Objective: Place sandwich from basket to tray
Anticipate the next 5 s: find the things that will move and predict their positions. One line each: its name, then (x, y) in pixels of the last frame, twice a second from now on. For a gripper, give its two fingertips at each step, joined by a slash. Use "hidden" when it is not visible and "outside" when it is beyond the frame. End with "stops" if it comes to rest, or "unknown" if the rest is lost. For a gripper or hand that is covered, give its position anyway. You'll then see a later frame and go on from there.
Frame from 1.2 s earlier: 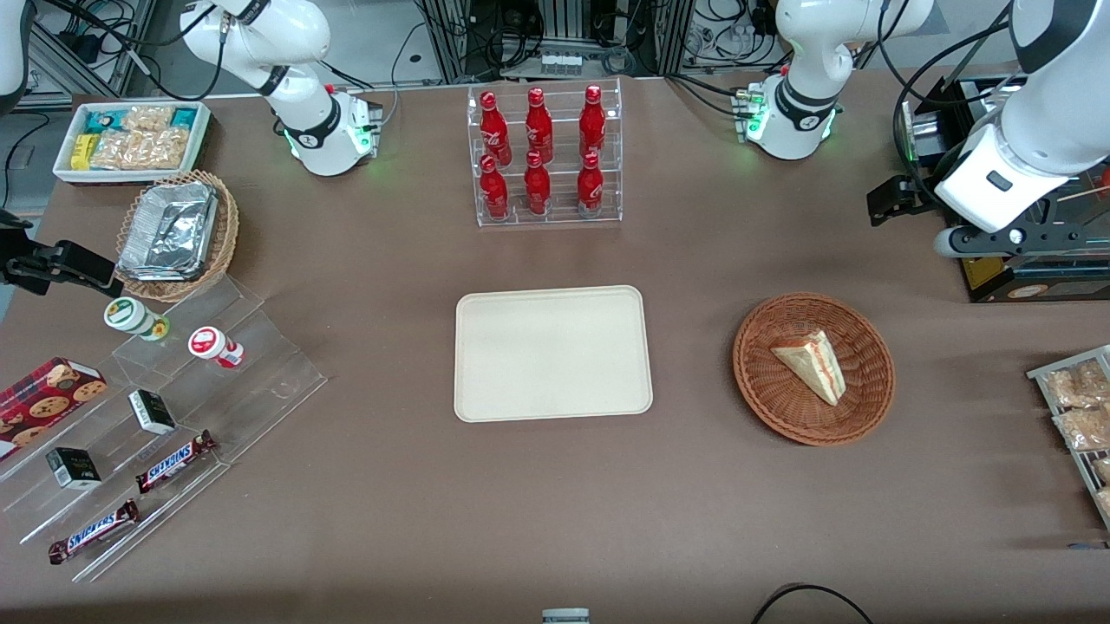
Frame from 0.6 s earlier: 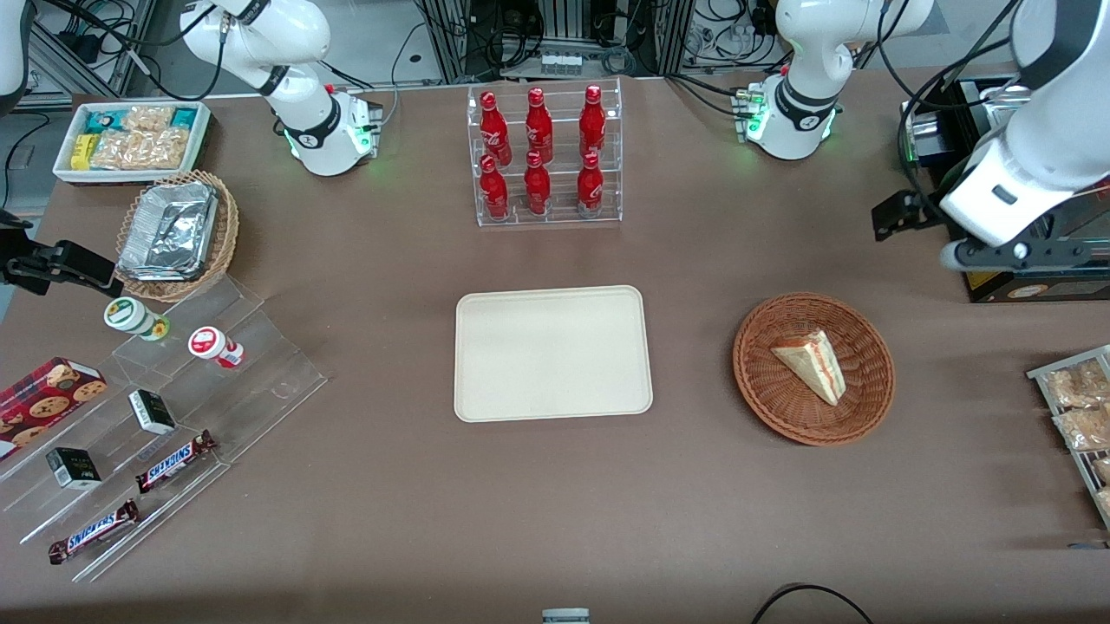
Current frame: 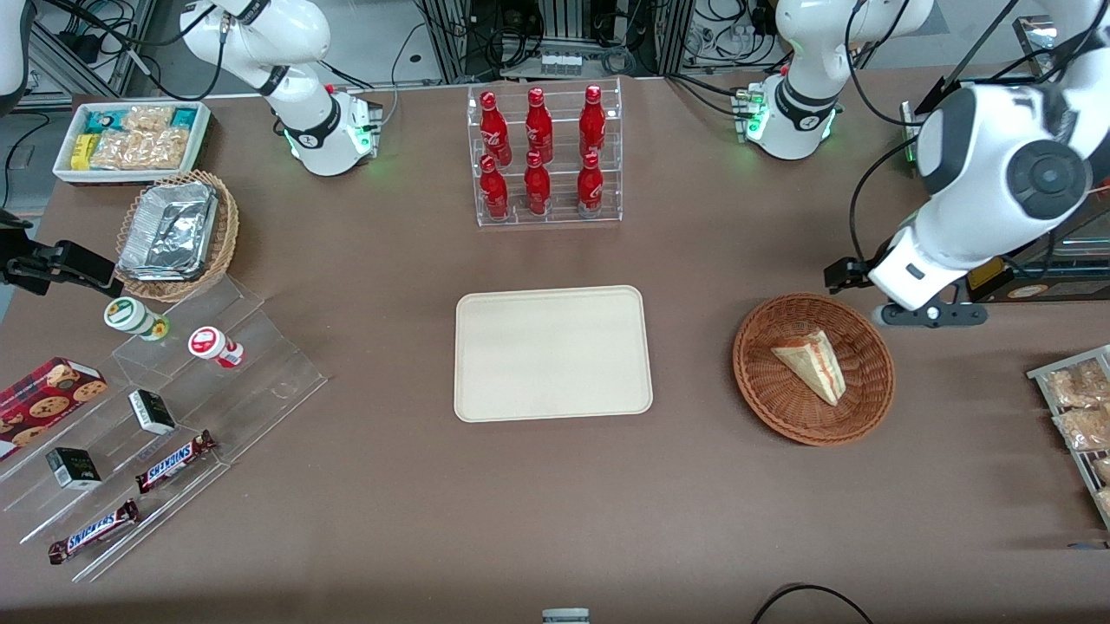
triangular sandwich: (812, 364) (812, 364) (812, 364) (812, 364) (812, 364) (815, 360) (781, 355) (691, 362) (626, 364) (582, 361) (550, 359)
gripper: (835, 288)/(893, 287) (818, 316)/(869, 310) (817, 349)/(853, 319) (810, 358)/(839, 325) (798, 365)/(823, 337) (810, 349)/(819, 339) (793, 336)/(800, 332) (690, 337)/(699, 336) (592, 335)/(600, 334) (552, 336)/(559, 334) (543, 342)/(556, 338)

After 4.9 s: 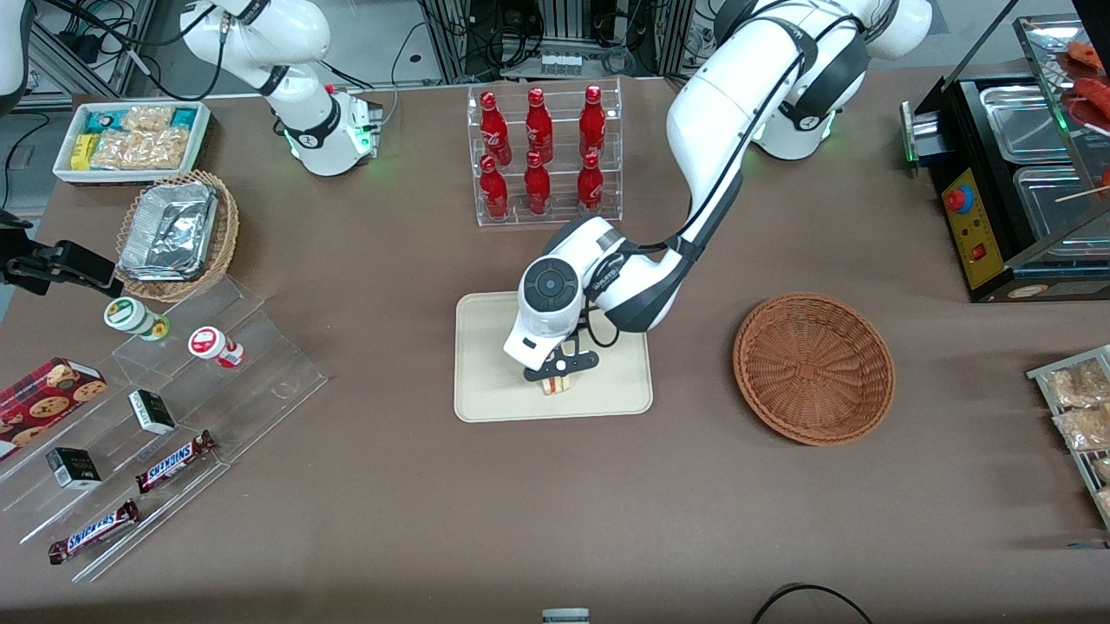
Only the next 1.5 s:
gripper: (546, 340)/(555, 338) (529, 342)/(568, 333) (588, 337)/(643, 331) (729, 340)/(789, 341)

